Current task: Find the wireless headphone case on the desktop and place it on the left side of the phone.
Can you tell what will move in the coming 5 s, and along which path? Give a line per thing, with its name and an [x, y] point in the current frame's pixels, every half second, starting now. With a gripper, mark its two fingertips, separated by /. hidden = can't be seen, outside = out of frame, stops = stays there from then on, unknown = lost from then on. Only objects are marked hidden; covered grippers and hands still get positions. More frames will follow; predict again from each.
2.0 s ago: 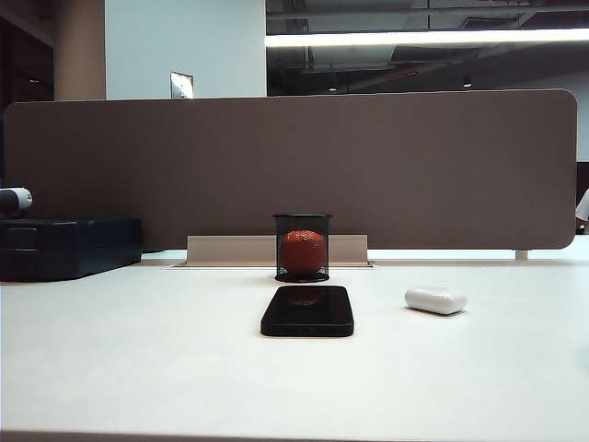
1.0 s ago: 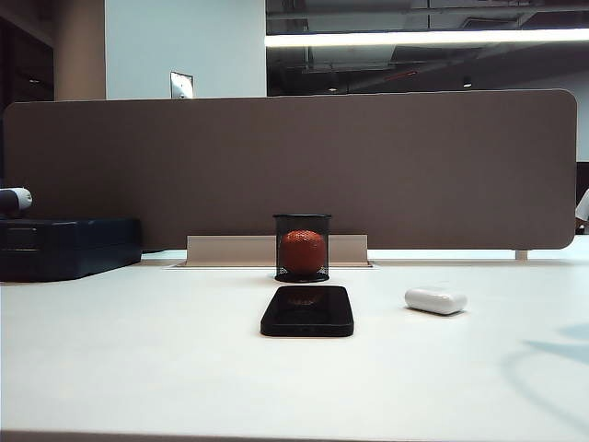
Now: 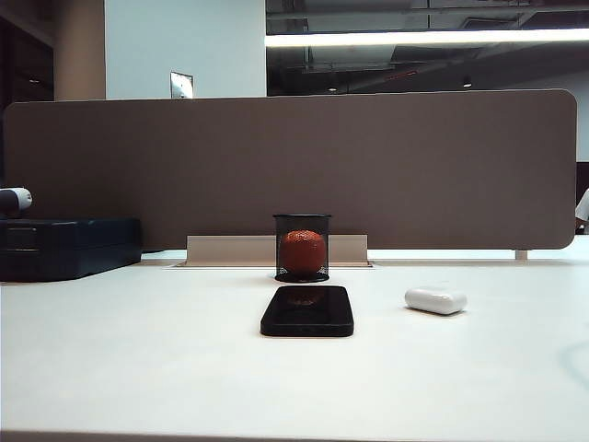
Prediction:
black robot gripper: outside outside outside [465, 91]/[509, 125] [432, 164]/[477, 190] [418, 232]/[458, 248] [418, 268]/[457, 277] [419, 291]/[459, 294] [415, 300]/[453, 298] [408, 306]/[446, 299] [411, 309]/[441, 301]

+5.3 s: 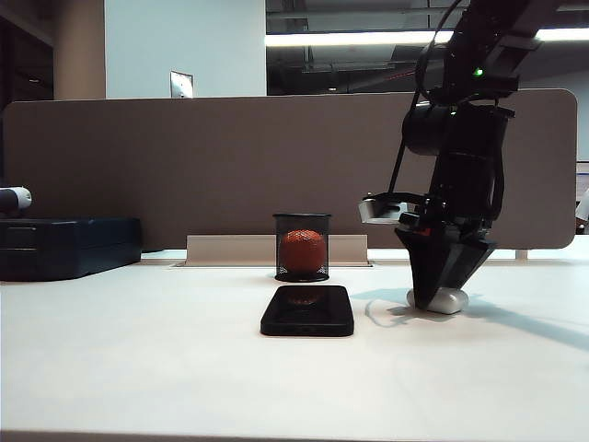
white wireless headphone case: [438, 300] [434, 264] [430, 227] [350, 195] [261, 193] [221, 254] [214, 292] [223, 297] [228, 299] stops
black robot gripper: [421, 309]/[440, 301] [415, 271]/[436, 269] [409, 234]/[431, 237] [328, 198]/[356, 204] [236, 193]/[271, 197] [194, 254]/[231, 257] [187, 294]/[223, 294] [198, 303]/[232, 299] [204, 297]/[245, 293] [225, 234]/[264, 235] [281, 111]/[291, 117]

